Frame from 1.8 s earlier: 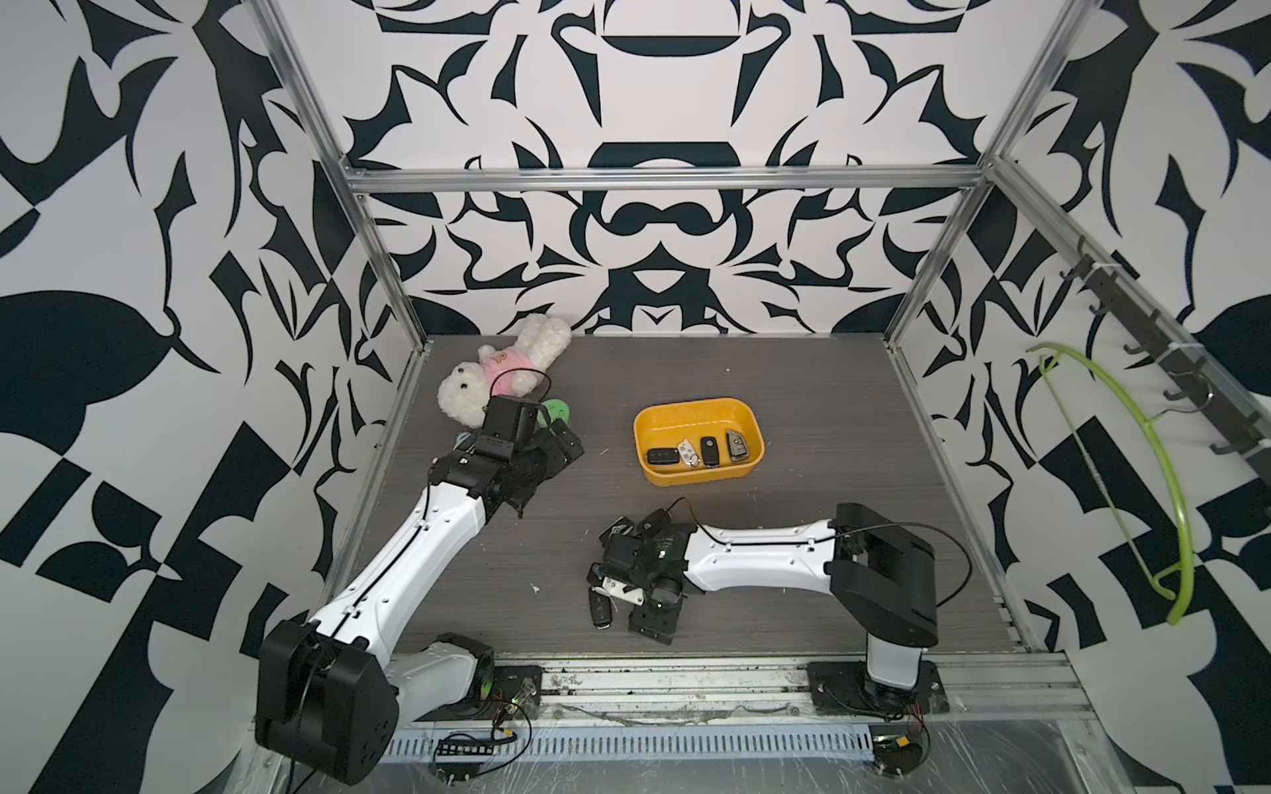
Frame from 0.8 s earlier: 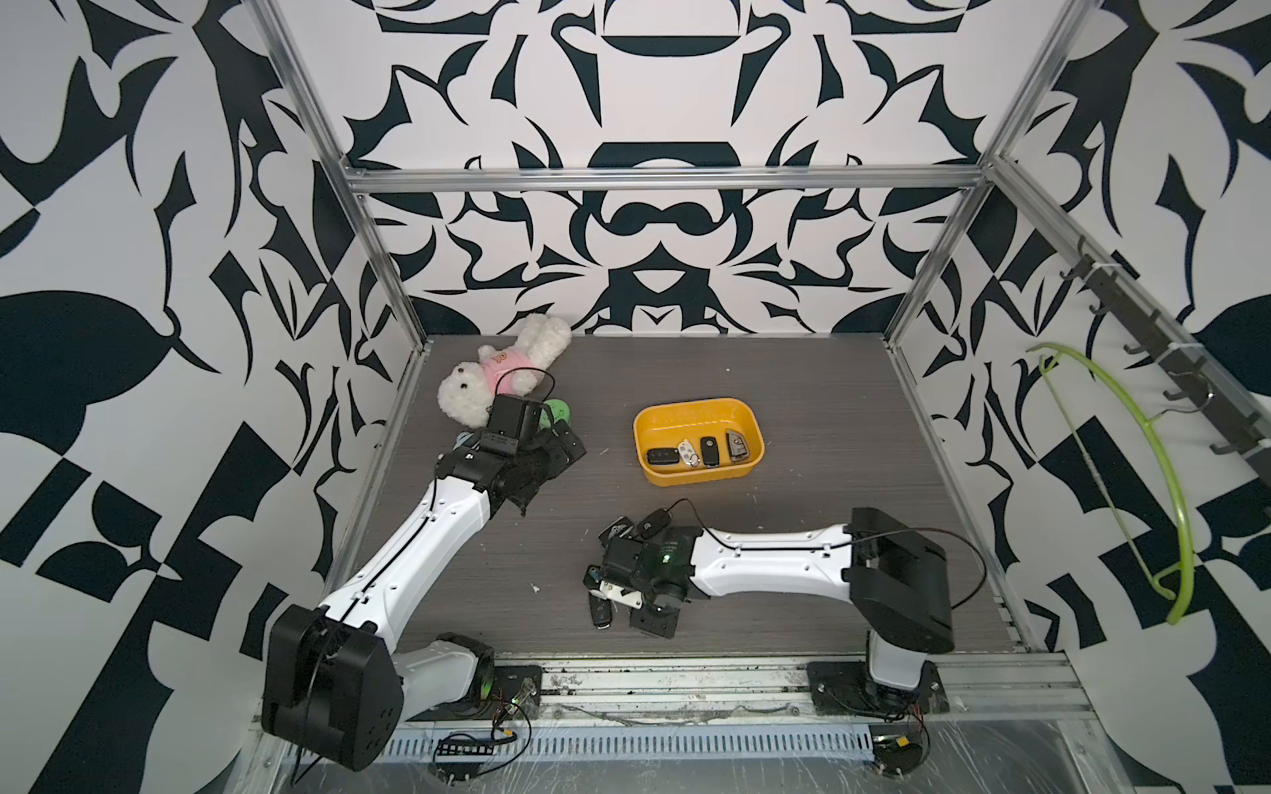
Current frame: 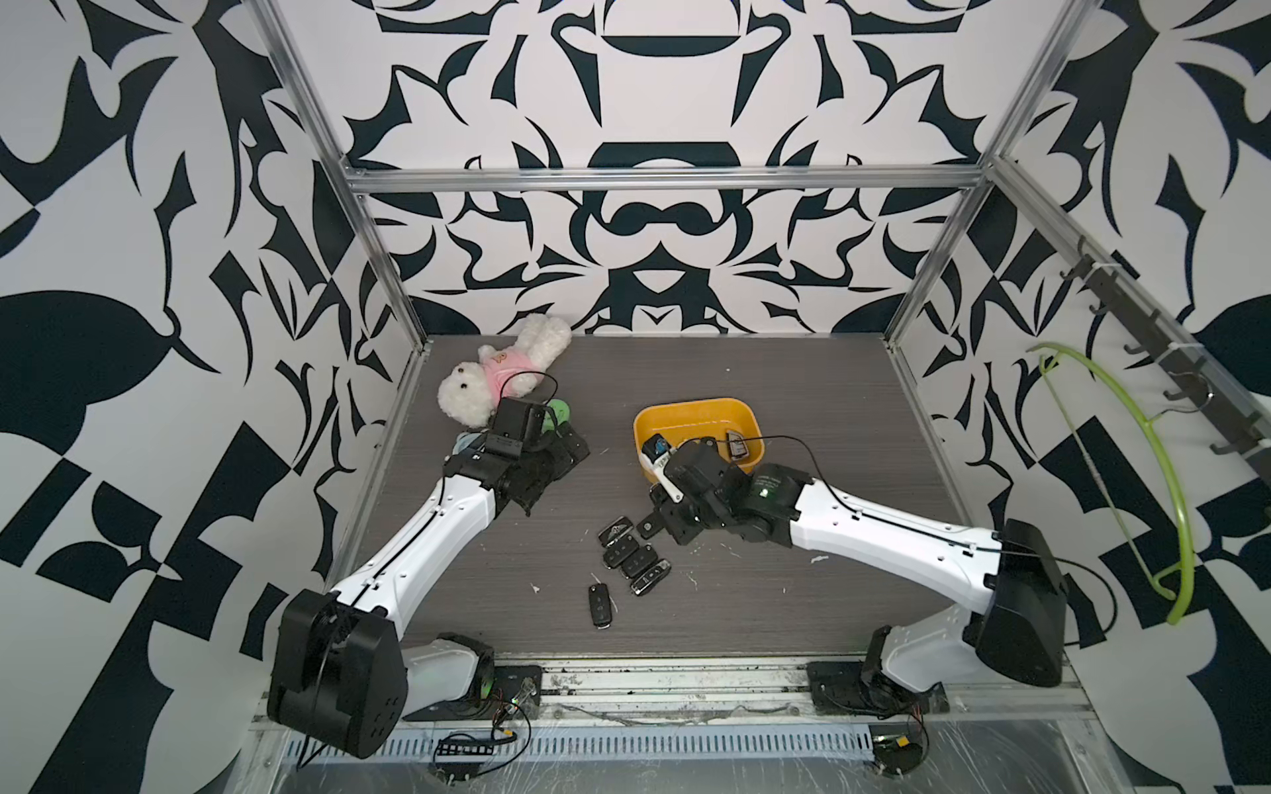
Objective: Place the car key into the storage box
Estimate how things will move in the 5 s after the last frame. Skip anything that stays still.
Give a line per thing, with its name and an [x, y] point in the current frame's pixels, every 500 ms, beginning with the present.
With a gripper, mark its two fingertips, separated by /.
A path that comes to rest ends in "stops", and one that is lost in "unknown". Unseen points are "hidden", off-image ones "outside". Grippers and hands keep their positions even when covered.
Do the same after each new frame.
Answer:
robot's left gripper: [547, 479]/[585, 445] [554, 489]/[589, 454] [555, 493]/[590, 459] [556, 497]/[592, 463] [554, 501]/[591, 466] [550, 519]/[593, 488] [568, 575]/[615, 556] [573, 614]/[612, 598] [581, 616]/[618, 605] [596, 613]/[613, 609] [592, 600]/[610, 595]
robot's right gripper: [654, 510]/[667, 500] [661, 431]/[676, 428] [664, 446]/[678, 444] [661, 454]/[678, 453] [649, 445]/[683, 443] [654, 421]/[701, 422] [683, 468]/[728, 474] [683, 477]/[726, 486] stops

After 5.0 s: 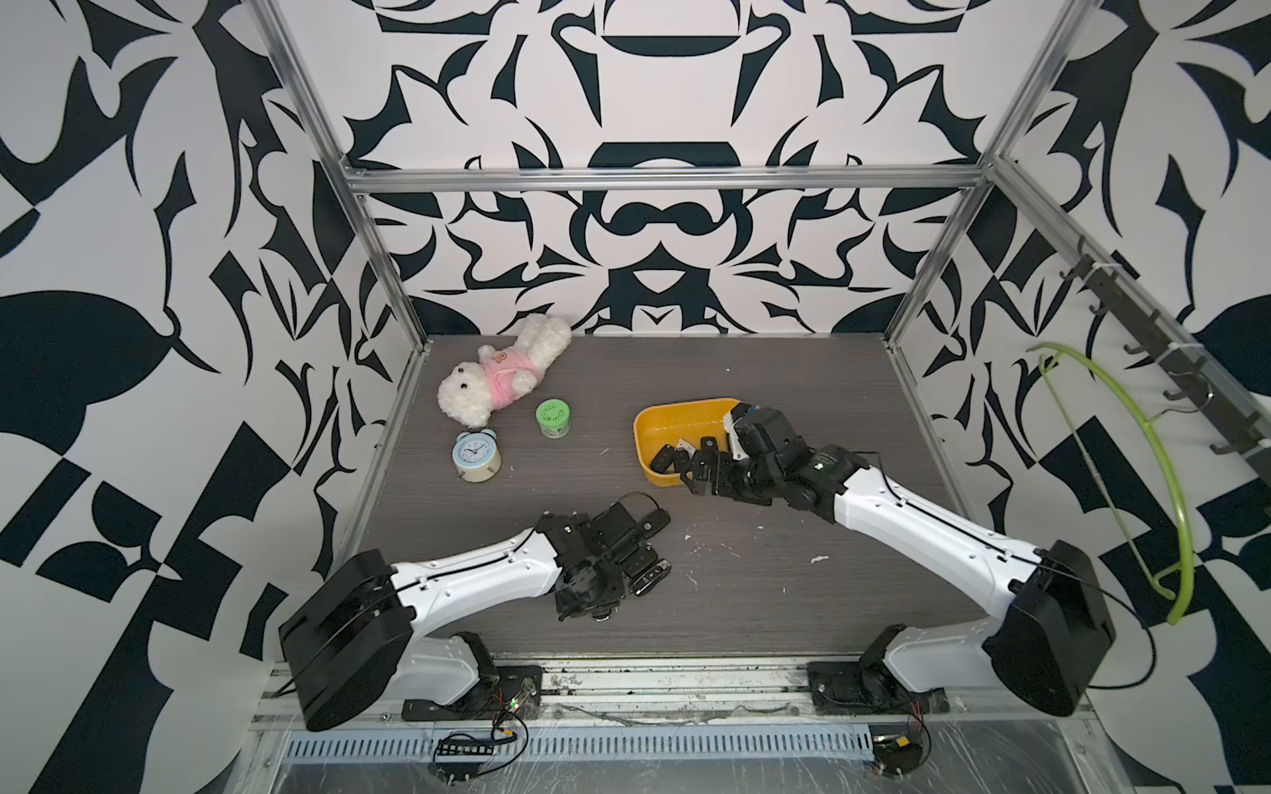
long black car key fob: [600, 601] hidden hidden hidden hidden hidden hidden hidden [671, 455] stops
robot's left gripper: [592, 604]/[610, 599] [588, 519]/[606, 514] [647, 458]/[665, 453] [662, 456]/[677, 451] [664, 456]/[681, 449] [662, 457]/[692, 445] [631, 409]/[665, 392] [569, 447]/[615, 421] [549, 474]/[594, 446] stops
robot's right gripper: [680, 474]/[723, 484] [684, 471]/[728, 482] [705, 474]/[751, 486] [729, 479]/[779, 492] [732, 482]/[782, 494] [728, 485]/[776, 494] [669, 533]/[715, 520] [628, 531]/[673, 519] [635, 524]/[681, 529] stops

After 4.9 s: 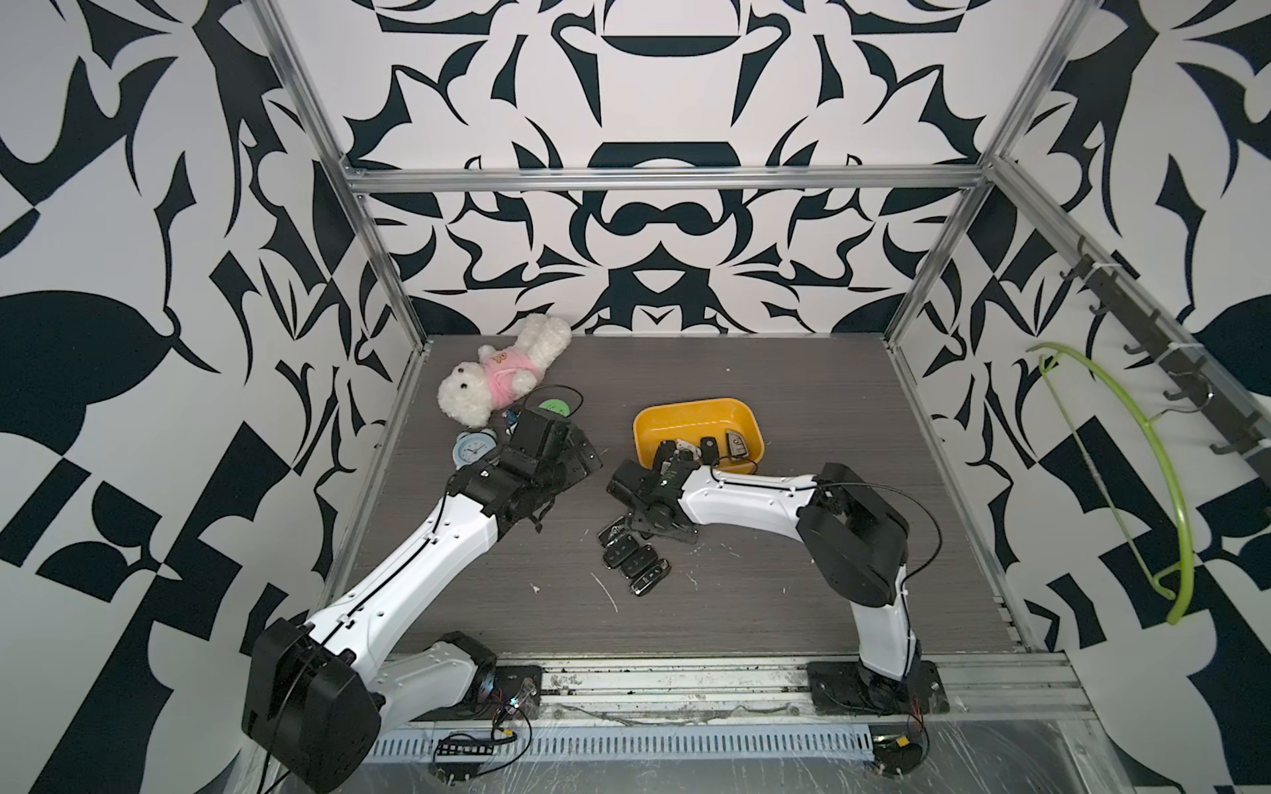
robot's left gripper: [548, 479]/[593, 450] [549, 484]/[593, 454] [549, 487]/[593, 457] [550, 488]/[593, 457] [551, 489]/[594, 458] [533, 498]/[574, 464] [536, 514]/[573, 478] [547, 514]/[584, 479] [550, 515]/[586, 480] [552, 519]/[588, 485] [551, 511]/[595, 487]
robot's right gripper: [638, 516]/[678, 527] [652, 523]/[692, 529] [643, 529]/[678, 522] [646, 526]/[670, 521] [650, 525]/[665, 522] [633, 515]/[648, 510] [640, 470]/[654, 466] [695, 433]/[710, 431] [711, 446]/[725, 443] stops

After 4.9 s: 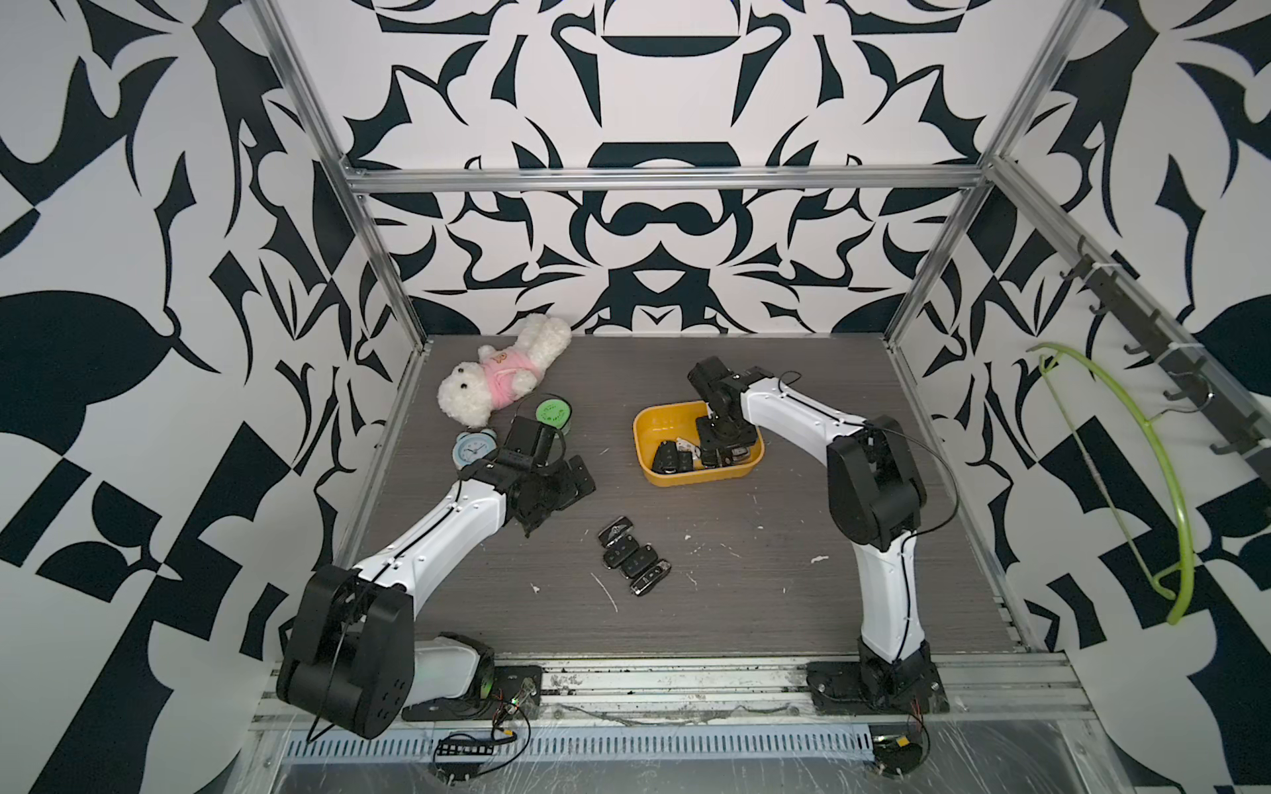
robot's left gripper: [551, 511]/[593, 484] [560, 520]/[610, 514] [579, 527]/[626, 542] [583, 521]/[628, 539] [577, 515]/[622, 533] [583, 520]/[626, 534] [594, 529]/[622, 537] [602, 528]/[620, 534] [607, 495]/[625, 499] [642, 445]/[662, 445] [686, 441]/[703, 437]
robot's right gripper: [706, 444]/[731, 440] [695, 423]/[742, 422] [704, 465]/[747, 476] [694, 460]/[734, 474] [691, 462]/[732, 475] [690, 463]/[731, 476] [690, 464]/[731, 476] [690, 463]/[731, 476] [692, 463]/[734, 475] [721, 455]/[767, 470] [739, 460]/[786, 476]

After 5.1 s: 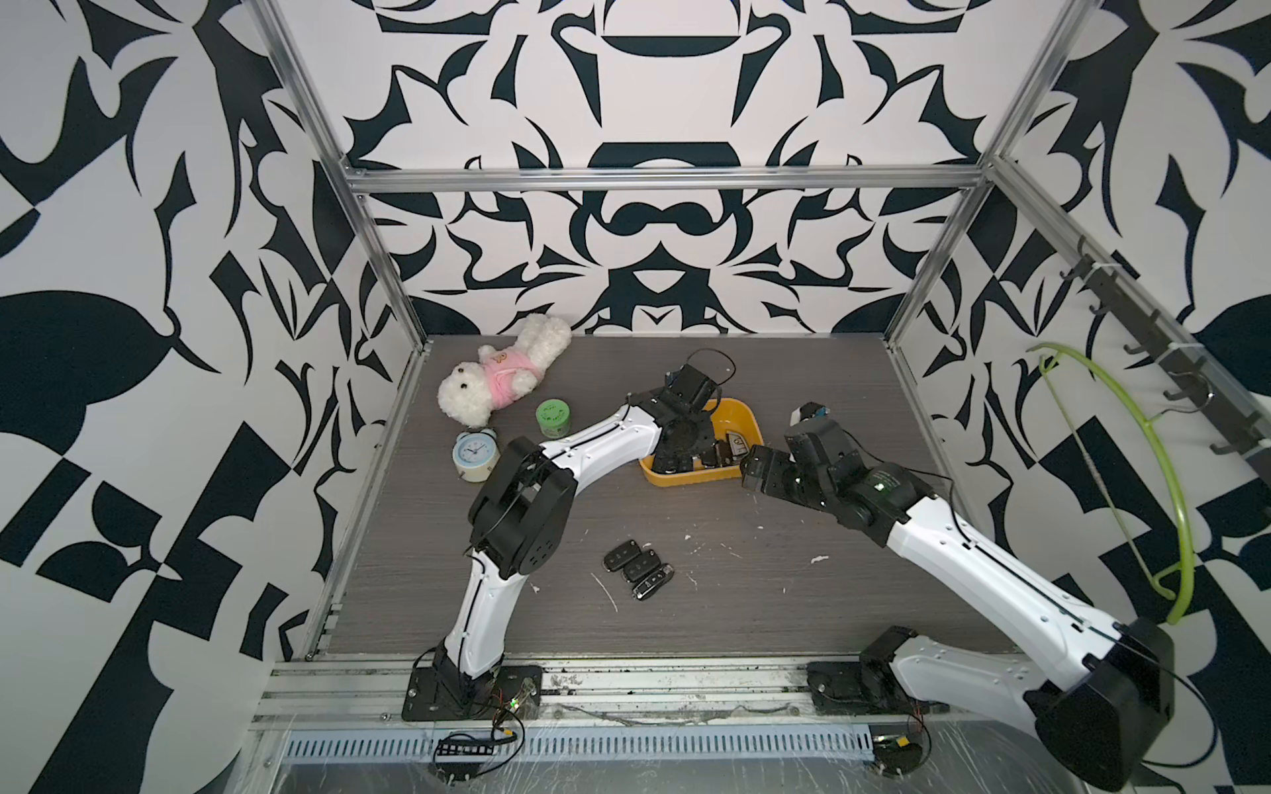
black car key fob: [622, 556] [622, 556] [622, 556] [622, 556] [622, 556] [622, 556] [622, 556] hidden hidden hidden [618, 518]
robot's left gripper: [690, 443]/[707, 439] [687, 453]/[704, 449] [683, 454]/[716, 446] [666, 414]/[710, 400] [584, 452]/[631, 431] [532, 504]/[577, 474] [542, 508]/[585, 478] stops
robot's right gripper: [739, 463]/[787, 479] [739, 464]/[787, 479] [738, 465]/[786, 479] [714, 468]/[759, 470] [638, 569]/[676, 539] [624, 602]/[656, 563] [622, 606]/[653, 567] [638, 623]/[663, 584] [639, 604]/[652, 576] [647, 589]/[648, 587] [652, 590]/[652, 590]

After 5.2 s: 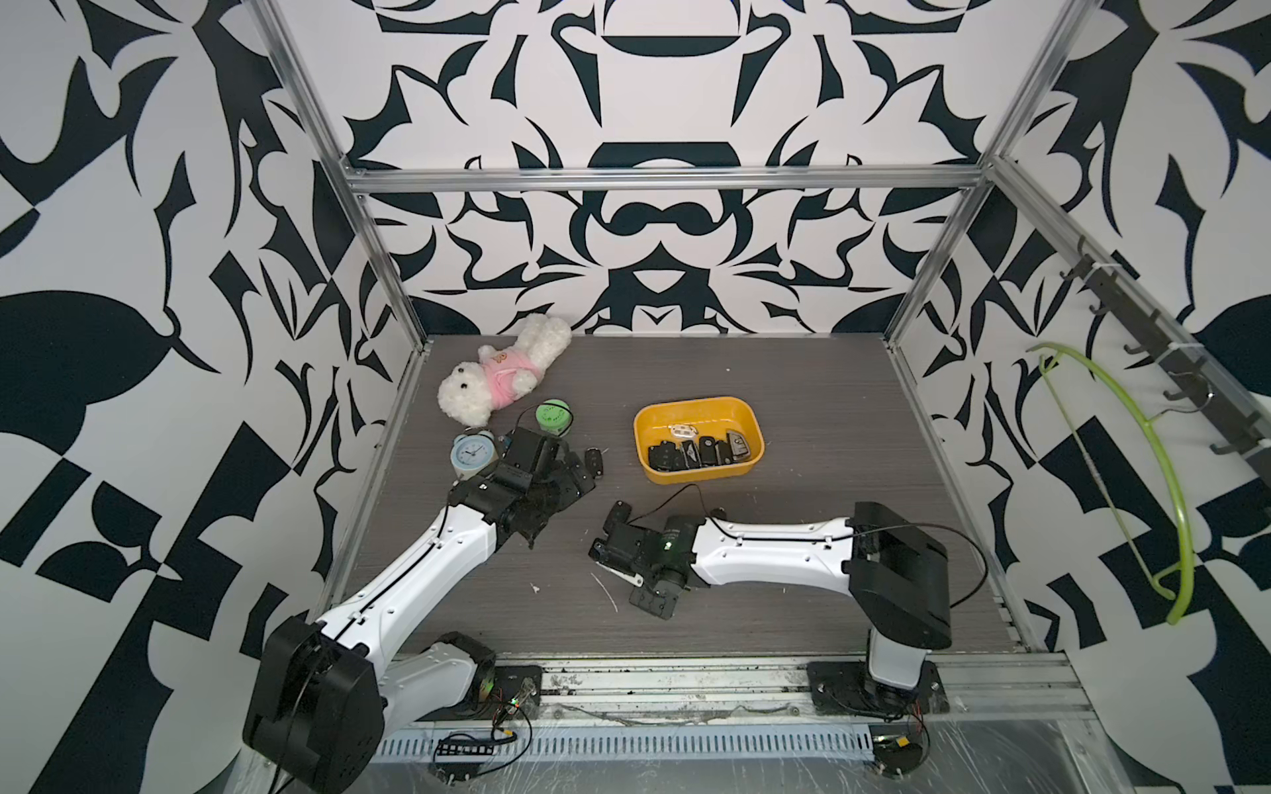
robot's right gripper: [650, 588]/[650, 588] [666, 545]/[674, 540] [699, 511]/[723, 510] [701, 520]/[727, 522] [697, 524]/[722, 527] [698, 526]/[721, 529] [703, 527]/[717, 529] [712, 509]/[728, 511] [713, 452]/[729, 452] [707, 437]/[720, 436] [701, 447]/[719, 446]

